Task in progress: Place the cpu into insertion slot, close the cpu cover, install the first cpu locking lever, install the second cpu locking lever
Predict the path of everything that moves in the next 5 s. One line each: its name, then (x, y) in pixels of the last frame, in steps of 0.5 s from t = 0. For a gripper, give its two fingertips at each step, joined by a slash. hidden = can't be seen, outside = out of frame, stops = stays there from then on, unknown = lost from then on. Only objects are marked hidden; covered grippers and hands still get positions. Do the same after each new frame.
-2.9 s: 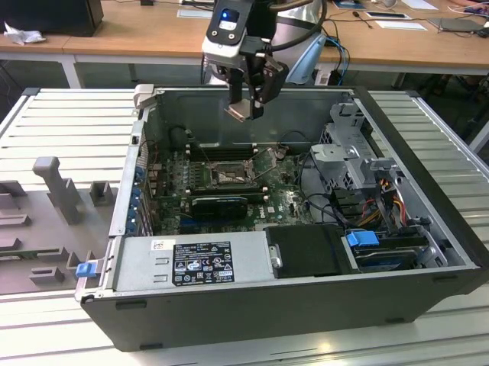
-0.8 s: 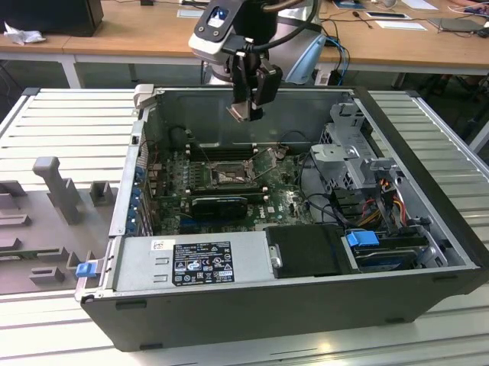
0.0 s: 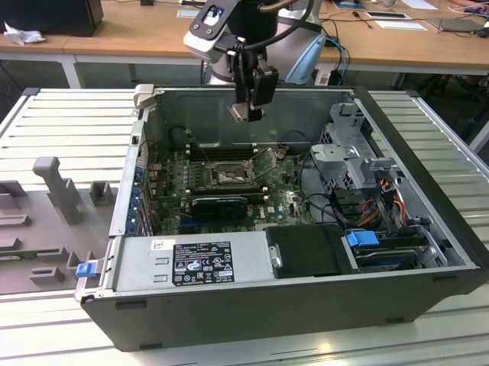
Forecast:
silver CPU chip: (246, 111) (247, 111) (247, 111) (248, 111) (248, 112) (248, 114) (248, 116) (248, 120) (247, 123) (247, 126) (246, 129)
gripper: (253, 121)/(243, 106) (253, 121)/(244, 106) (252, 122)/(245, 106) (252, 122)/(246, 106) (251, 123)/(247, 107) (250, 124)/(248, 108) (250, 128)/(247, 112) (249, 132)/(247, 116) (249, 134)/(247, 118) (249, 136)/(246, 120) (249, 140)/(246, 124)

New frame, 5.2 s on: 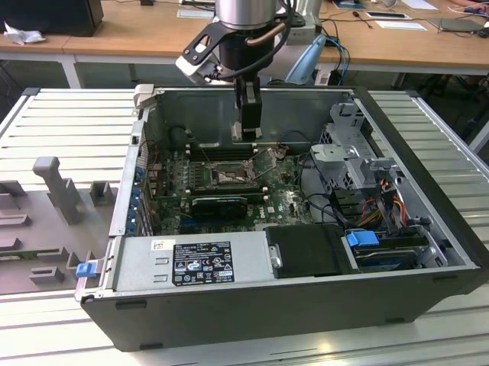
silver CPU chip: (246, 130) (243, 134) (241, 138) (238, 141) (236, 145) (233, 148) (231, 151) (231, 154) (231, 157) (231, 160) (231, 162)
gripper: (248, 141)/(246, 125) (247, 146)/(244, 130) (241, 149)/(239, 133) (240, 151)/(238, 135) (237, 153)/(235, 137) (234, 157)/(232, 140) (233, 161)/(231, 145) (233, 164)/(231, 148) (232, 167)/(231, 151) (232, 171)/(231, 155) (232, 171)/(231, 155)

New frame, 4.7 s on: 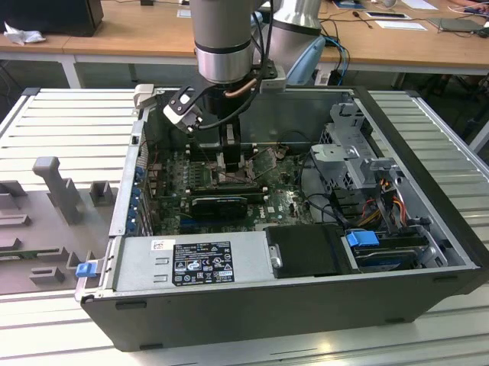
silver CPU chip: (231, 162) (231, 162) (231, 162) (232, 163) (232, 165) (231, 167) (231, 169) stops
gripper: (232, 171)/(231, 155) (232, 171)/(231, 155) (232, 172)/(230, 156) (233, 173)/(232, 157) (233, 175)/(231, 160) (233, 178)/(231, 163) (232, 181)/(231, 166) (232, 182)/(230, 167) (232, 183)/(230, 168) (232, 184)/(230, 166) (232, 182)/(230, 162)

